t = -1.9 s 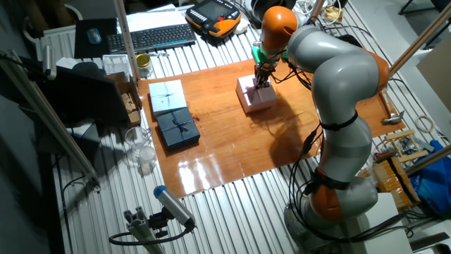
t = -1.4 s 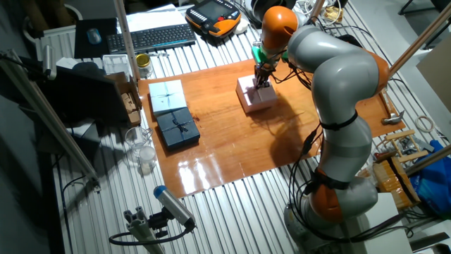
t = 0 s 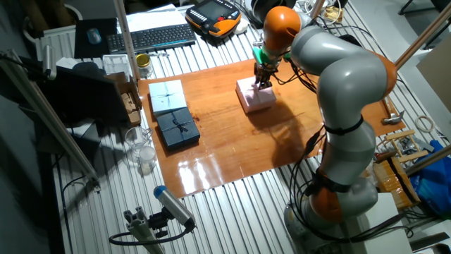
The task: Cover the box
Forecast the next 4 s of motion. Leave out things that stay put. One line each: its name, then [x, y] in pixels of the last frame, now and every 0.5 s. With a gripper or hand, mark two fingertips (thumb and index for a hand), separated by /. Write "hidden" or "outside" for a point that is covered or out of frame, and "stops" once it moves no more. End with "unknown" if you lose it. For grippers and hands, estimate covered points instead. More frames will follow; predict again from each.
human hand: outside outside outside outside outside [163, 8]/[161, 16] [176, 17]/[176, 25] [182, 22]/[184, 30] [170, 25]/[171, 33]
gripper: [256, 82]/[259, 89] [258, 87]/[258, 87] [260, 88]/[260, 88] [260, 88]/[260, 88] [261, 86]/[261, 86] [262, 86]/[262, 86] stops

